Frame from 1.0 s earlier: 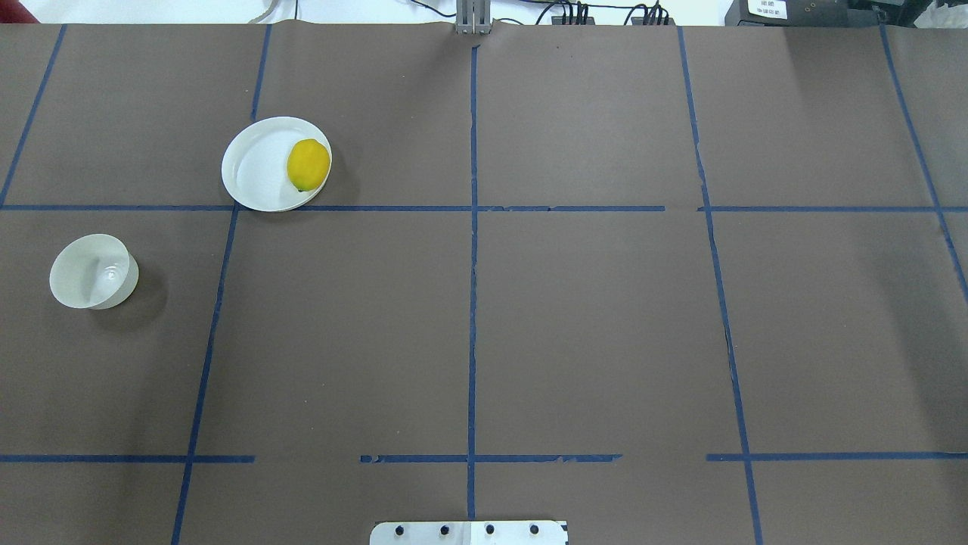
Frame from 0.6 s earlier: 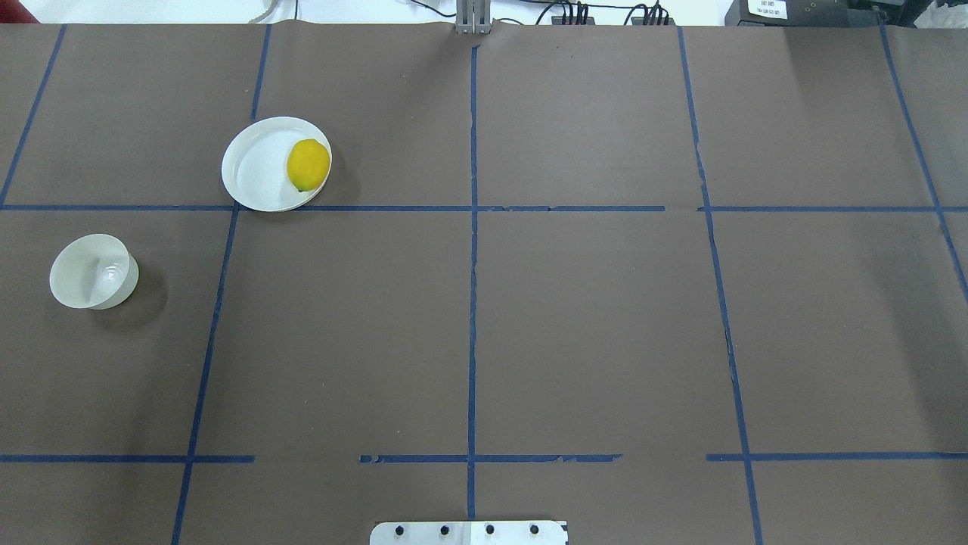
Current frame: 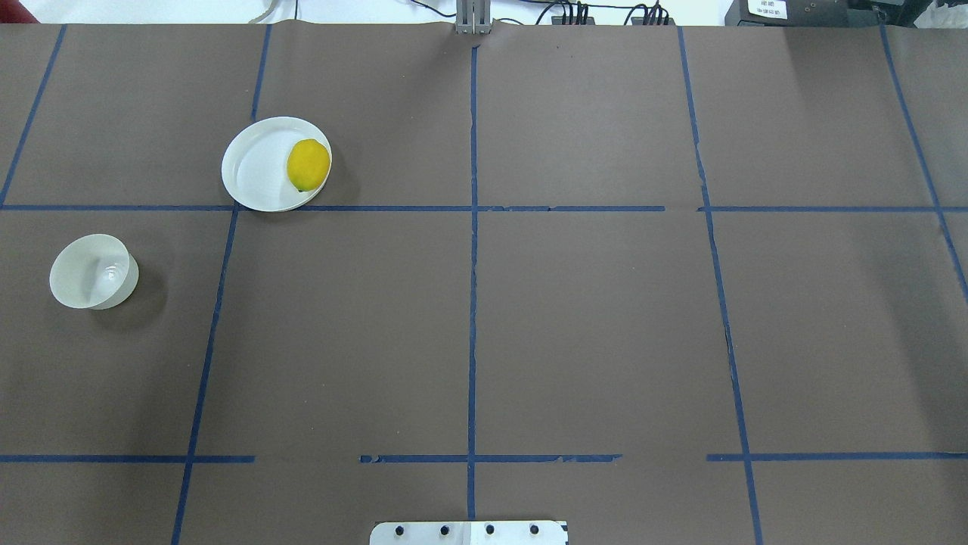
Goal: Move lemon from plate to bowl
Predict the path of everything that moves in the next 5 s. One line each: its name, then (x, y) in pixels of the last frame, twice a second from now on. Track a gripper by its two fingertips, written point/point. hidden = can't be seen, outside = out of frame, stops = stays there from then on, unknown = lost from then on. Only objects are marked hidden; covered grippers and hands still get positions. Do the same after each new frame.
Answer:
yellow lemon: (309, 165) (309, 165) (309, 165) (309, 165) (309, 165) (308, 165) (306, 164) (303, 161) (215, 121) (129, 138) (91, 184)
robot's left gripper: outside outside (38, 103)/(96, 116) (197, 126)/(254, 124) (267, 149)/(319, 145) (286, 162)/(335, 160) (297, 169)/(332, 169) (280, 146)/(315, 145) (211, 110)/(250, 110) (89, 138)/(131, 147) (7, 200)/(52, 211)

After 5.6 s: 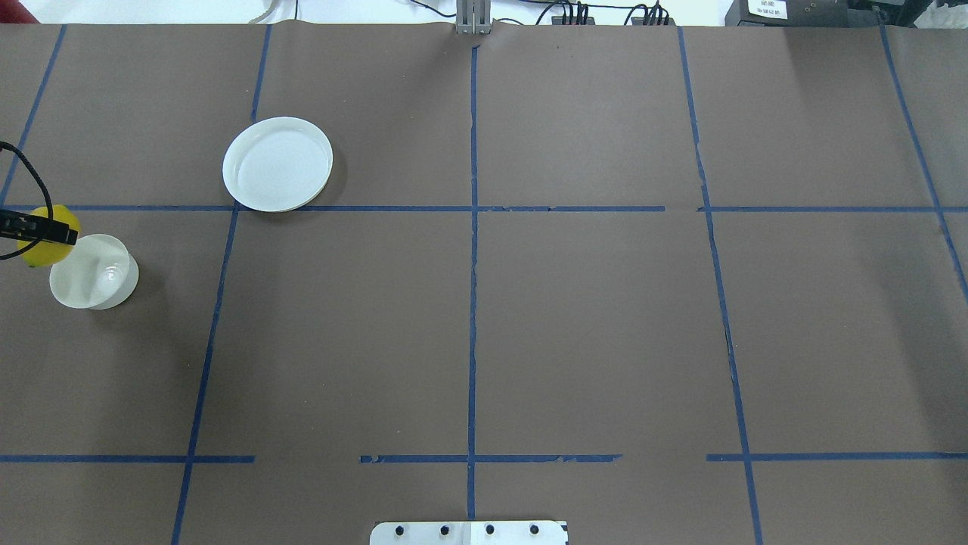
yellow lemon: (47, 236) (67, 252) (81, 262) (101, 274) stops
robot's left gripper: (36, 232)/(76, 238) (58, 252)/(96, 258) (59, 255)/(101, 262) (53, 256)/(106, 264) (1, 241)/(53, 255) outside outside outside outside stops

